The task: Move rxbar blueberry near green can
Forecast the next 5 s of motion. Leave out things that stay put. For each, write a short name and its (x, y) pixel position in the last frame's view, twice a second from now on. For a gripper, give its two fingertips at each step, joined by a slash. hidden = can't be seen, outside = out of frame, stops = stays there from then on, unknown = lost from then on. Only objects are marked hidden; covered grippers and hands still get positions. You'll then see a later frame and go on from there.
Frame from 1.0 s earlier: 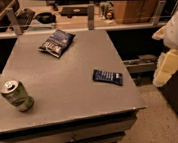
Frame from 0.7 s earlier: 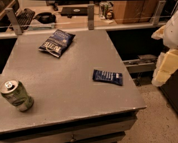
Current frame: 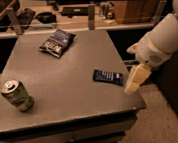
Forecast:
dark blue RXBAR snack bar: (108, 77) (108, 77) (108, 77) (107, 79) (106, 81) (106, 78) (107, 70) (104, 65) (95, 65) (78, 67) (68, 74)
white robot gripper with yellow fingers: (128, 92)/(127, 51) (112, 96)/(113, 60) (106, 96)/(107, 68) (105, 92)/(106, 70) (104, 89)/(105, 73) (104, 83)/(104, 71) (105, 75)/(106, 63) (102, 69)/(103, 57) (93, 70)/(94, 57) (76, 72)/(76, 59) (66, 79)/(67, 66)

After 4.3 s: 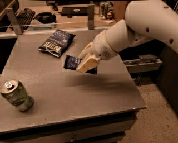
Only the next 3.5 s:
dark blue RXBAR snack bar: (81, 65) (71, 71) (62, 78) (54, 84) (49, 85) (51, 90) (52, 91) (52, 91)
white robot gripper with yellow fingers: (79, 70)/(80, 57) (70, 77)/(70, 64) (60, 84)/(61, 71) (53, 89)/(53, 76) (48, 91)/(48, 77) (49, 101)/(51, 69) (62, 97)/(65, 60) (74, 90)/(77, 54)

